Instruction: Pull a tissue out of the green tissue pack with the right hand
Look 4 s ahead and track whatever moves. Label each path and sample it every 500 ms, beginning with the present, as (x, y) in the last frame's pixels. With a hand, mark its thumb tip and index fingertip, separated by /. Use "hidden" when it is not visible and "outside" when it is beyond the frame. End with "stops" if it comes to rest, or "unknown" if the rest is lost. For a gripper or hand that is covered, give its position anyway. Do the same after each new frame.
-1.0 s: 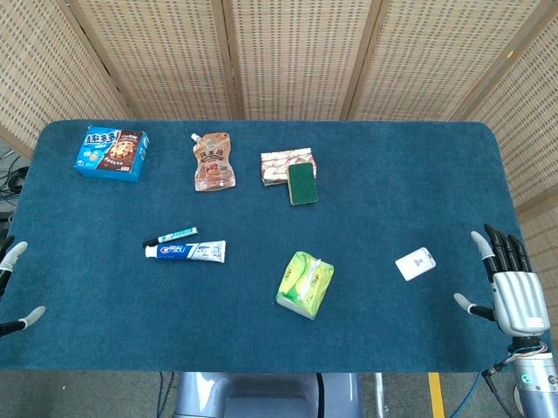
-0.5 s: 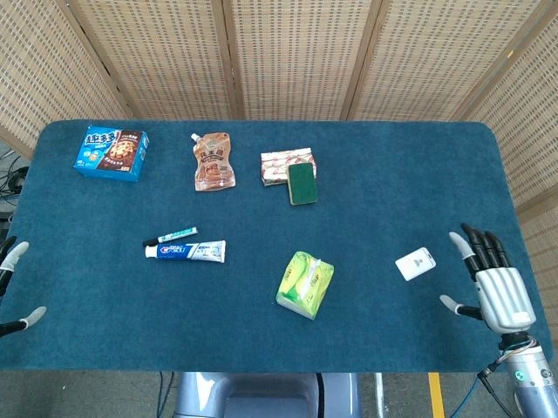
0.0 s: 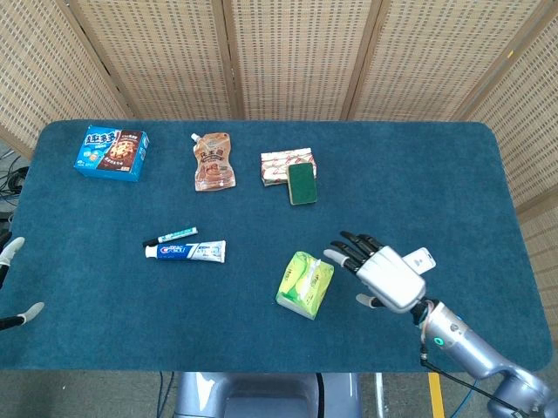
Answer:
white tissue: (309, 278) hidden hidden hidden (309, 278) (309, 277) (314, 258) (340, 195) (364, 198)
right robot hand: (357, 297)/(325, 252) (310, 291)/(282, 268) (296, 280)/(279, 269) (306, 280)/(294, 268) (317, 282)/(308, 270) (311, 276)/(302, 268) (319, 246)/(310, 234) (353, 178)/(346, 165) (372, 185)/(367, 172)

